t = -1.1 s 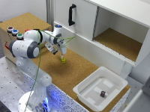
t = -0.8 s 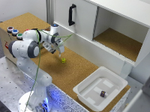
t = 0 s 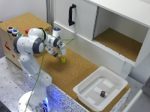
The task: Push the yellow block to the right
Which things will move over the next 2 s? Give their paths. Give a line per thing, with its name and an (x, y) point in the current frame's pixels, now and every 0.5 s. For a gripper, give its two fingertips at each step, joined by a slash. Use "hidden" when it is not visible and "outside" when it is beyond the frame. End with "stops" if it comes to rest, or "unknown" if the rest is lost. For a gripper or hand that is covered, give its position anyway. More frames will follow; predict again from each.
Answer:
gripper: (60, 53)/(59, 53) (63, 55)/(63, 55) (65, 58)/(65, 58) (65, 58)/(65, 58) (64, 59)/(64, 59)

